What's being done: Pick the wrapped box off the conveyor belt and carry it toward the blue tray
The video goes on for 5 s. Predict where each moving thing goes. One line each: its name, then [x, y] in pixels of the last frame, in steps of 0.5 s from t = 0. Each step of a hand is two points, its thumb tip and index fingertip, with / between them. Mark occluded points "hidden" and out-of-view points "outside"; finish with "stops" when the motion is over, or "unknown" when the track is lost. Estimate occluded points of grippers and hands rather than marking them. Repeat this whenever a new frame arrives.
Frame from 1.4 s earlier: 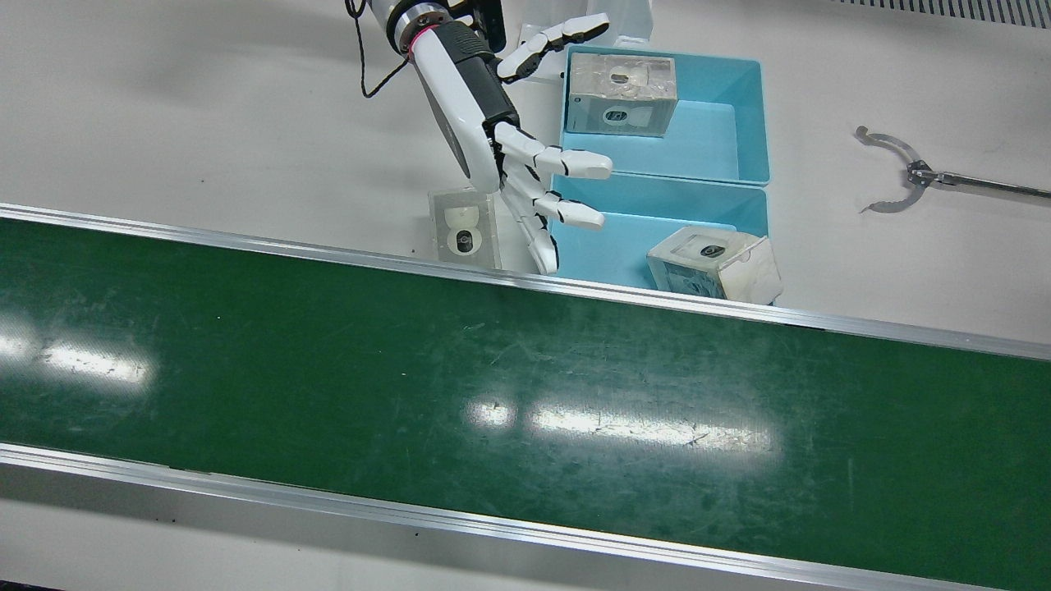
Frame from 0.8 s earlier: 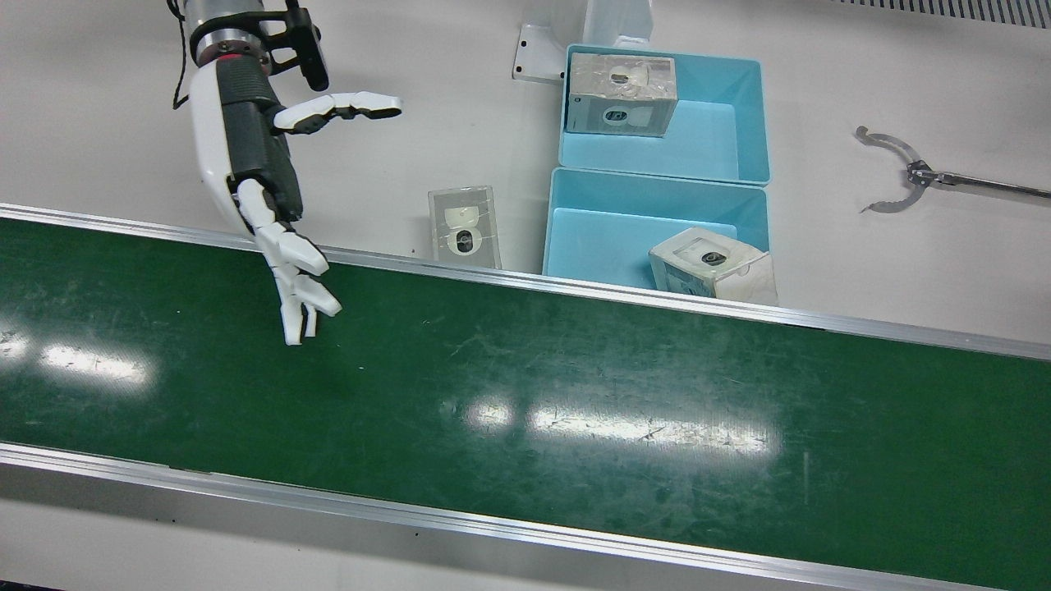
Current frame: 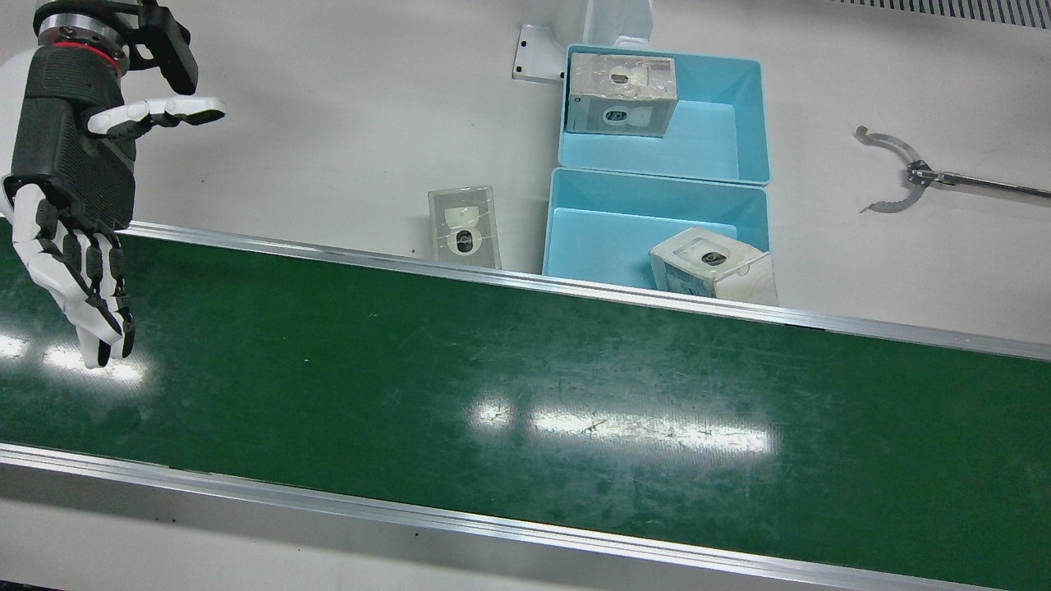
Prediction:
large plastic-wrapped white box: hidden hidden hidden hidden [1044, 466] [1037, 460] [1027, 452] [1008, 445] [983, 438] [954, 432] [915, 425]
white and black robot hand: [222, 110]/[120, 341] [223, 116]/[124, 346] [225, 123]/[127, 350] [227, 129]/[131, 354] [227, 135]/[131, 357] [228, 142]/[110, 352] [230, 149]/[80, 345] [233, 154]/[69, 342] [235, 157]/[76, 344] [236, 159]/[81, 345] [234, 159]/[89, 341]

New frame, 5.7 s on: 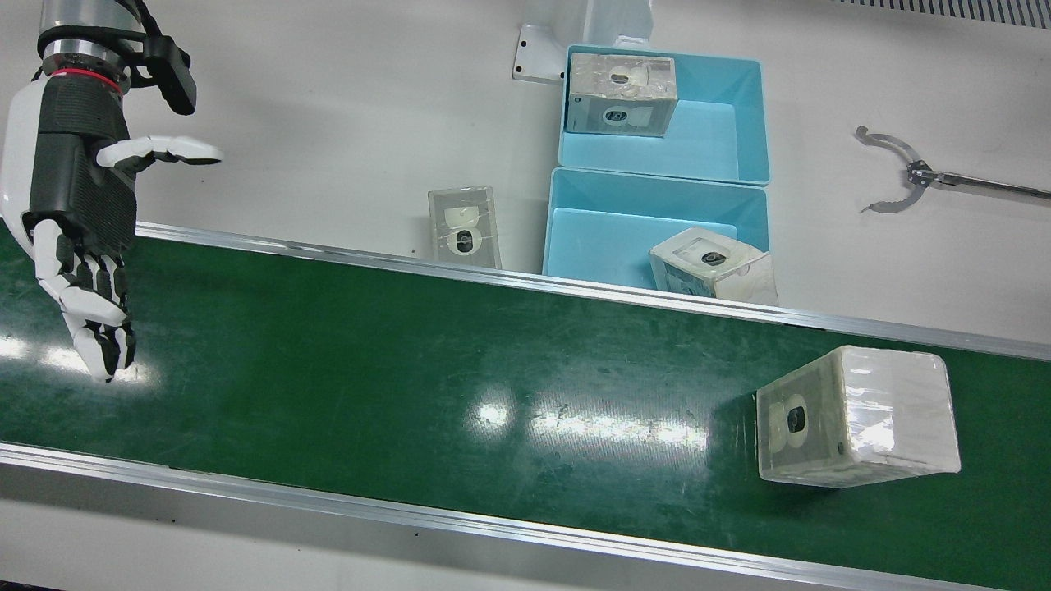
large plastic-wrapped white box: [859, 417] [817, 410] [774, 404] [732, 398] [689, 393] [647, 387] [604, 382] [559, 375] [514, 369] [470, 363] [435, 357]
white and black robot hand: [220, 156]/[125, 320] [218, 175]/[117, 317] [227, 175]/[121, 328] [236, 174]/[126, 340] [243, 177]/[135, 347] [250, 181]/[148, 350] [257, 187]/[160, 355] [267, 195]/[165, 371] [276, 204]/[167, 387] [277, 206]/[142, 397] [299, 222]/[165, 415]

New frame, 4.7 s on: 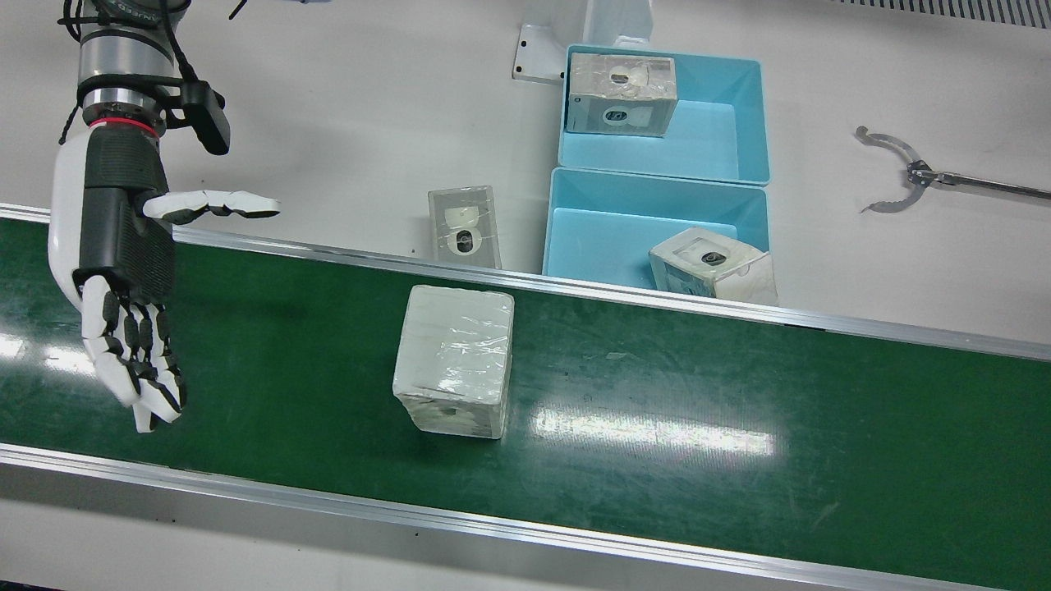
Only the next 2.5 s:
large plastic-wrapped white box: [455, 361] [425, 356] [395, 350] [394, 317] [445, 235] [495, 154]
white and black robot hand: [278, 207]/[133, 401] [309, 230]/[180, 422] [341, 253]/[228, 444] [385, 235]/[291, 419] [452, 145]/[382, 311] [519, 54]/[472, 204]

